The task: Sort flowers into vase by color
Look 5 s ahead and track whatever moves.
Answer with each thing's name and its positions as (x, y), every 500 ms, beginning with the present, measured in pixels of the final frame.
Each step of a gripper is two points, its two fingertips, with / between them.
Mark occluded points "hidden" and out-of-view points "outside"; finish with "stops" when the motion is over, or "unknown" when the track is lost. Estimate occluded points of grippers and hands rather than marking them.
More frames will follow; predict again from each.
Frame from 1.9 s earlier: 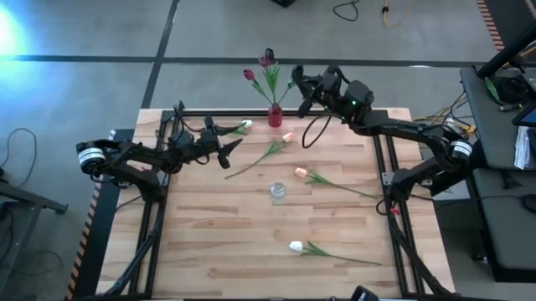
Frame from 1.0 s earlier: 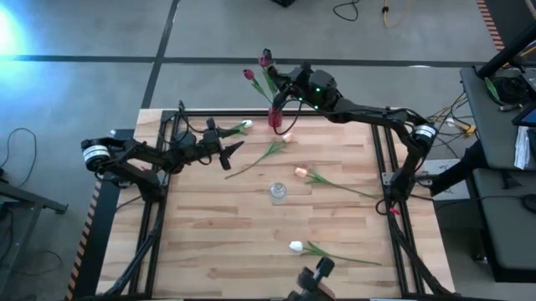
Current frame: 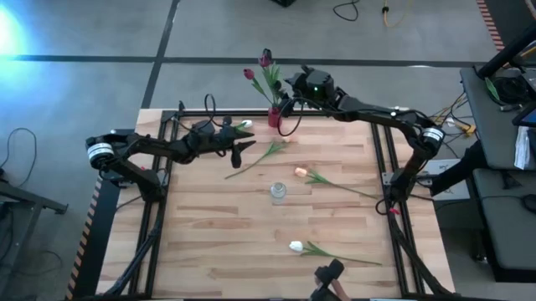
peach tulip: (265, 154) (265, 154) (265, 154) (265, 154) (265, 154) (265, 154) (266, 154) (267, 152) (268, 146) (270, 140) (274, 141)
robot's left gripper: (255, 136)/(256, 141) (254, 135)/(256, 143) (254, 135)/(256, 144) (255, 139)/(256, 146) (258, 146)/(259, 150) (266, 151)/(268, 158) (261, 153)/(263, 158) (260, 160)/(260, 160) (257, 148)/(257, 148) (267, 144)/(267, 144) (270, 145)/(270, 145)
robot's right gripper: (277, 90)/(285, 81) (279, 94)/(288, 82) (286, 93)/(294, 80) (299, 100)/(305, 88) (306, 114)/(307, 114) (306, 123)/(306, 123) (305, 124)/(305, 124) (302, 131)/(303, 130) (298, 138)/(298, 138) (281, 146)/(283, 139) (274, 145)/(275, 138)

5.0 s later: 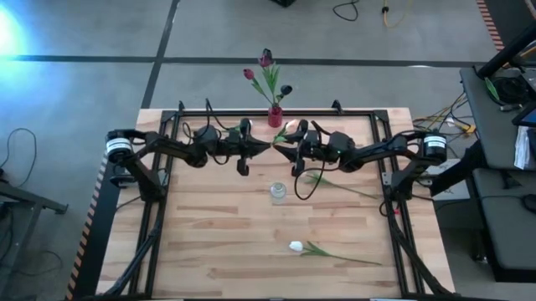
peach tulip: (274, 141) (277, 141) (287, 145) (290, 152) (290, 153) (284, 153) (277, 154) (264, 172) (257, 186) stops
robot's left gripper: (270, 145)/(270, 145) (270, 144)/(270, 146) (267, 142)/(267, 151) (259, 141)/(259, 151) (252, 141)/(254, 151) stops
robot's right gripper: (274, 145)/(275, 138) (274, 140)/(274, 140) (285, 146)/(285, 145) (289, 154)/(289, 154) (287, 157)/(287, 157) (287, 157)/(287, 157) (277, 159)/(277, 158) (274, 167)/(275, 157) (298, 190)/(299, 185) (316, 216)/(316, 216) (317, 247)/(321, 239)

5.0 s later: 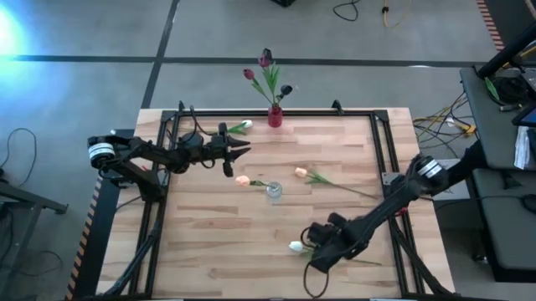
white tulip: (327, 254) (327, 255) (327, 255) (306, 233) (285, 210) (277, 190) (282, 180) (282, 179) (277, 179) (271, 175) (267, 175)
robot's right gripper: (317, 247)/(321, 239) (313, 258)/(317, 247) (314, 255)/(316, 250) (299, 227)/(299, 227) (274, 198)/(274, 198) (266, 186)/(266, 186) (279, 175)/(279, 175) (281, 174)/(281, 174) (274, 177)/(274, 177) (266, 171)/(266, 170) (266, 178)/(269, 171)

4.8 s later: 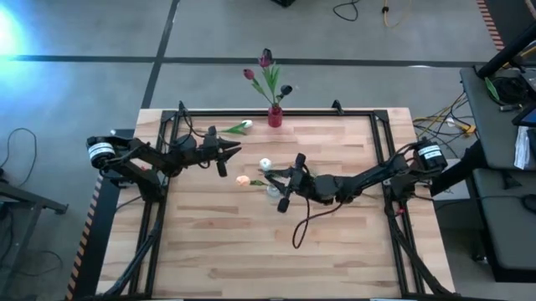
peach tulip: (328, 182) (328, 182) (328, 182) (328, 182) (328, 182) (325, 181) (312, 174) (292, 158) (295, 150) (286, 157) (279, 168)
robot's left gripper: (241, 144)/(242, 147) (245, 146)/(246, 149) (242, 144)/(244, 147) (237, 146)/(238, 149) (237, 146)/(238, 150) (237, 146)/(238, 150) (232, 148)/(233, 151) (234, 160)/(234, 164) stops
robot's right gripper: (265, 175)/(267, 171) (268, 178)/(272, 169) (278, 182)/(281, 173) (327, 175)/(327, 174) (333, 183)/(336, 177) (327, 184)/(329, 180) (307, 177)/(307, 177) (291, 160)/(291, 160) (291, 156)/(291, 156) (281, 162)/(281, 162) (274, 170)/(274, 167)

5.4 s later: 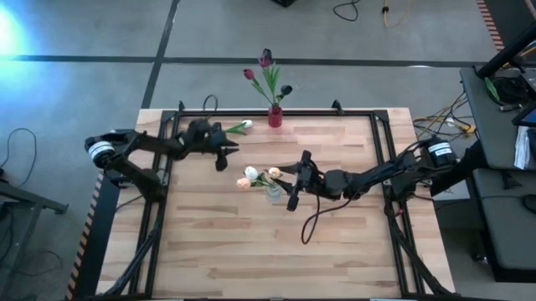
peach tulip: (275, 179) (281, 182) (281, 186) stops
white tulip: (228, 130) (228, 130) (228, 129) (227, 127) (228, 114) (243, 107) (256, 110) (264, 115) (264, 115) (266, 112) (285, 110)
robot's left gripper: (238, 146)/(239, 150) (231, 127)/(232, 131) (228, 127)/(229, 134) (230, 129)/(230, 129) (231, 126)/(232, 126) (241, 110)/(241, 110) (262, 117)/(262, 117) (265, 123)/(265, 123) (265, 123)/(265, 123) (266, 118)/(265, 120) (266, 121)/(265, 130)
robot's right gripper: (271, 177)/(274, 168) (275, 180)/(278, 169) (275, 184)/(278, 173) (280, 187)/(282, 175) (296, 190)/(299, 177) (294, 168)/(296, 156) (279, 143)/(282, 133) (266, 134)/(269, 124) (261, 128)/(263, 122) (261, 124)/(261, 124) (274, 121)/(274, 121)

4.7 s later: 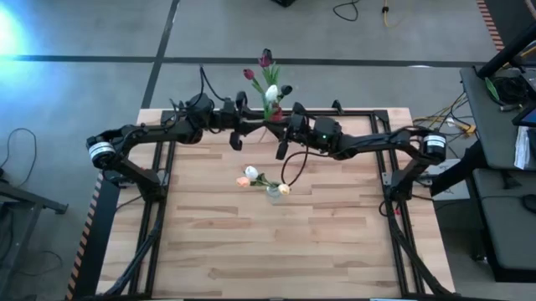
peach tulip: (255, 185) (255, 185) (255, 185) (255, 185) (239, 181) (238, 180) (240, 180) (246, 176) (253, 171) stops
white tulip: (260, 179) (260, 179) (260, 179) (260, 179) (245, 179) (245, 178) (247, 176) (253, 173) (260, 169) stops
peach tulip: (280, 190) (281, 186) (281, 187) (281, 187) (265, 192) (260, 195) (260, 193) (264, 191) (270, 189) stops
white tulip: (268, 110) (296, 110) (300, 128) (304, 146) (290, 151) (279, 153) (265, 156) (265, 161) (267, 161) (269, 161) (272, 158)
clear glass vase: (274, 193) (274, 193) (274, 193) (274, 193) (262, 197) (261, 197) (262, 197) (266, 196) (273, 193) stops
robot's left gripper: (266, 117)/(265, 122) (263, 124)/(263, 133) (256, 125)/(257, 134) (254, 124)/(255, 132) (251, 126)/(252, 134) stops
robot's right gripper: (264, 122)/(264, 122) (289, 123)/(289, 122) (305, 146)/(305, 145) (296, 157)/(296, 157) (284, 163)/(284, 163) (276, 164)/(276, 164) (265, 170)/(265, 170) (266, 173)/(266, 173) (271, 171)/(271, 170) (273, 170)/(273, 170) (273, 173)/(274, 166)

